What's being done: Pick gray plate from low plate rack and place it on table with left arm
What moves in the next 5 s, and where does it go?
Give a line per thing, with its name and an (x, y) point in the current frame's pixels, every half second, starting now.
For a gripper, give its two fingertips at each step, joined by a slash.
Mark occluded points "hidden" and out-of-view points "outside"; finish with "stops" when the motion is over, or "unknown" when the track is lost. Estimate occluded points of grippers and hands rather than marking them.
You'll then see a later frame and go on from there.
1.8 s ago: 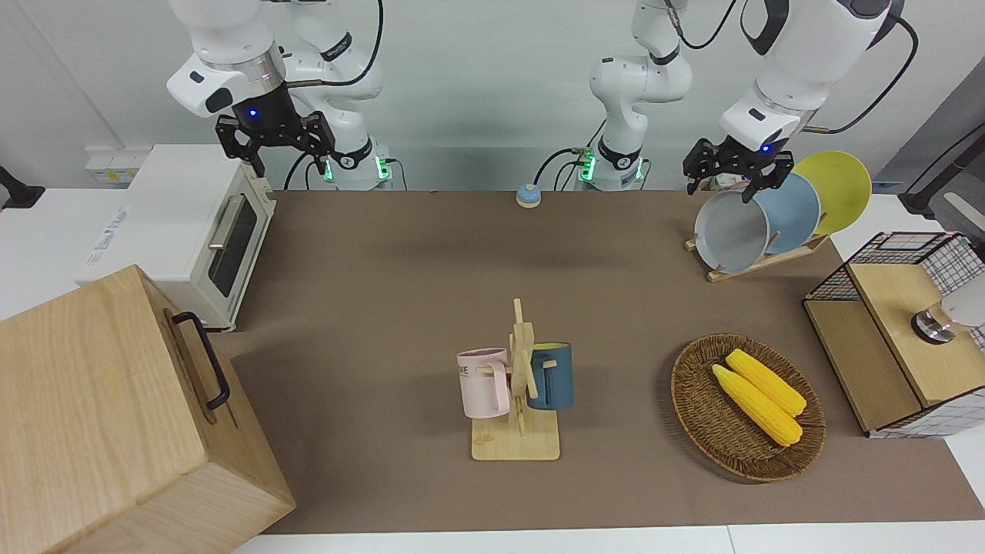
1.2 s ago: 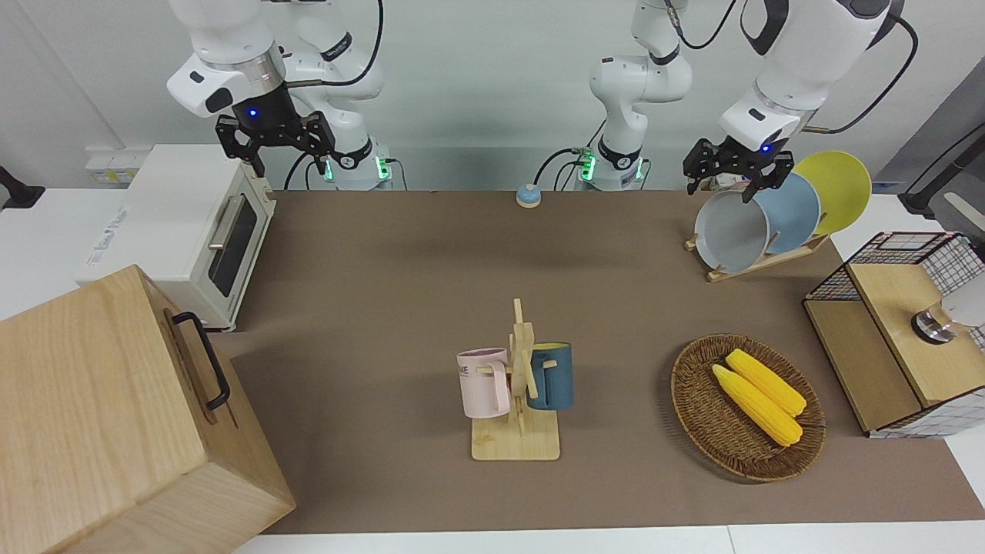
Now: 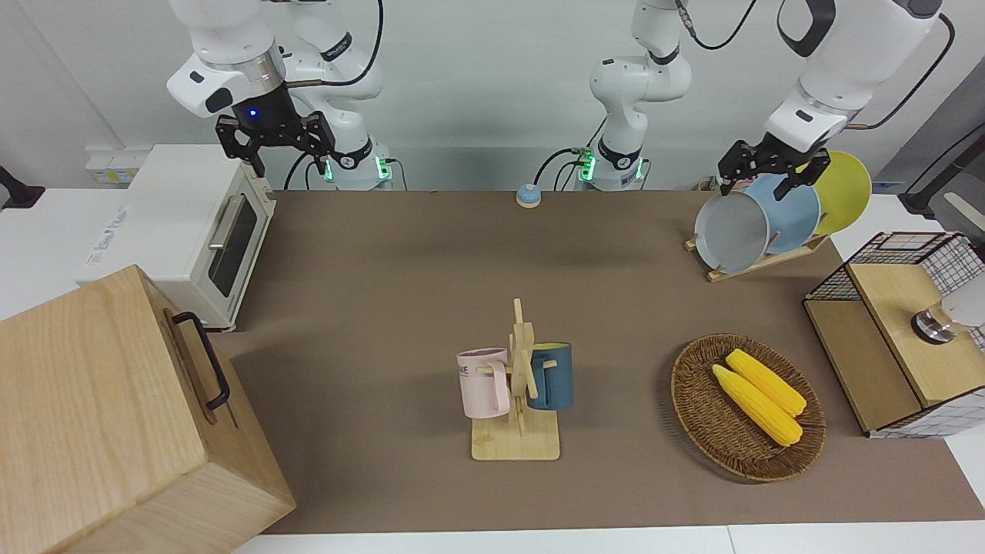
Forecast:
robot's left gripper: (725, 192)/(775, 196) (761, 191)/(811, 191) (769, 193)/(816, 192) (761, 202)/(806, 200) (753, 207)/(796, 206) (751, 216)/(792, 215) (741, 222)/(781, 221) (739, 226)/(769, 226) (749, 228)/(755, 228) (750, 226)/(755, 226) (757, 214)/(763, 214)

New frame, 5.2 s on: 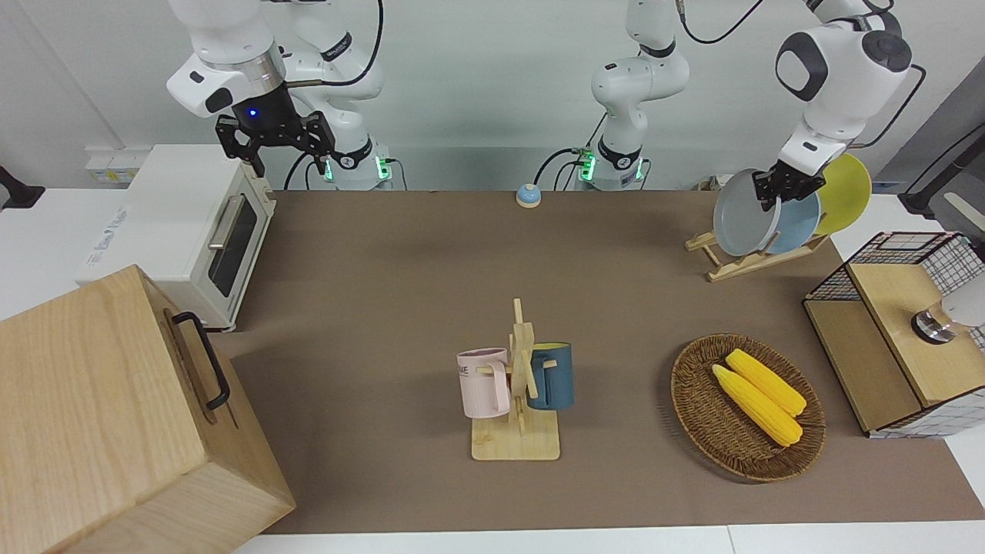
gray plate: (746, 212) (748, 194) (740, 183) (721, 181) (703, 172) (680, 184) (671, 189) (664, 204) (654, 218) (644, 228) (635, 236)
robot's left gripper: (764, 208)/(770, 208) (768, 189)/(773, 189) (762, 178)/(767, 178) (743, 177)/(748, 177) (727, 171)/(731, 171) (703, 184)/(706, 185) (693, 193)/(696, 194) (687, 206)/(689, 207) (675, 221)/(677, 222) (662, 232)/(665, 233) (654, 238)/(657, 239)

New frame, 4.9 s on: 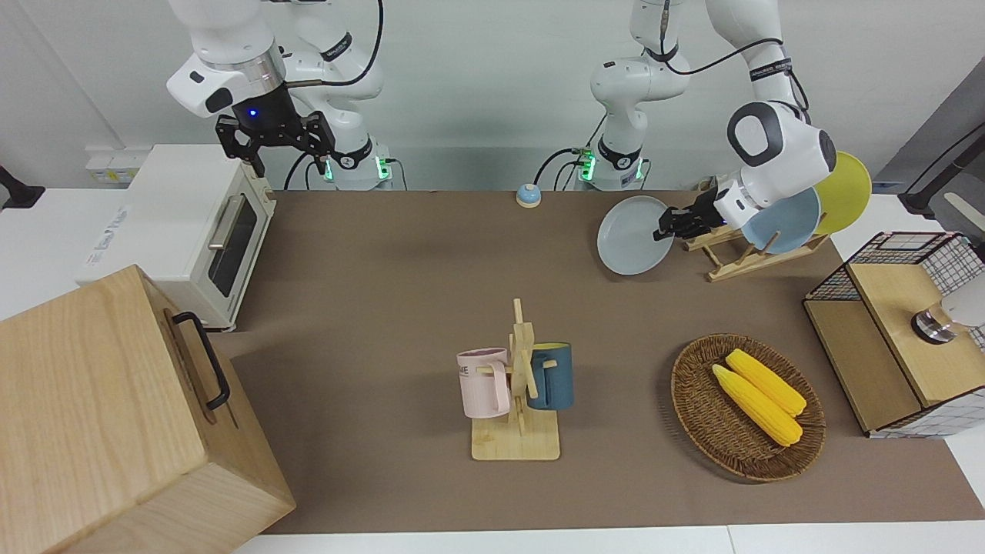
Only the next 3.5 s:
gray plate: (636, 235) (634, 238) (629, 244) (623, 253) stops
robot's left gripper: (655, 237)/(658, 238) (652, 243)/(655, 244) (651, 243)/(656, 245) (645, 240)/(670, 248) (663, 239)/(693, 248) (689, 223)/(728, 230) (705, 197)/(750, 204) (707, 183)/(757, 189)

